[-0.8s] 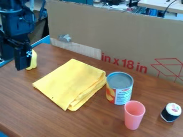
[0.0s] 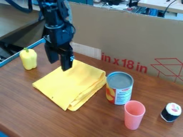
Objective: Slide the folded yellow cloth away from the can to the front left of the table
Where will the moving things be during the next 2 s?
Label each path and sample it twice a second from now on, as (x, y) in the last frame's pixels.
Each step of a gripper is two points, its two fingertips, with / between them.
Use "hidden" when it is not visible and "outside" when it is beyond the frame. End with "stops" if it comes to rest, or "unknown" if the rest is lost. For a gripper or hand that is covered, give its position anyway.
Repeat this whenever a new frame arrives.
folded yellow cloth: (71, 84) (71, 84) (62, 91) (31, 111) (27, 116)
black robot gripper: (54, 62)/(66, 70) (60, 70)/(72, 78) (53, 80)/(67, 88) (23, 101)/(35, 111) (25, 96)/(39, 105)

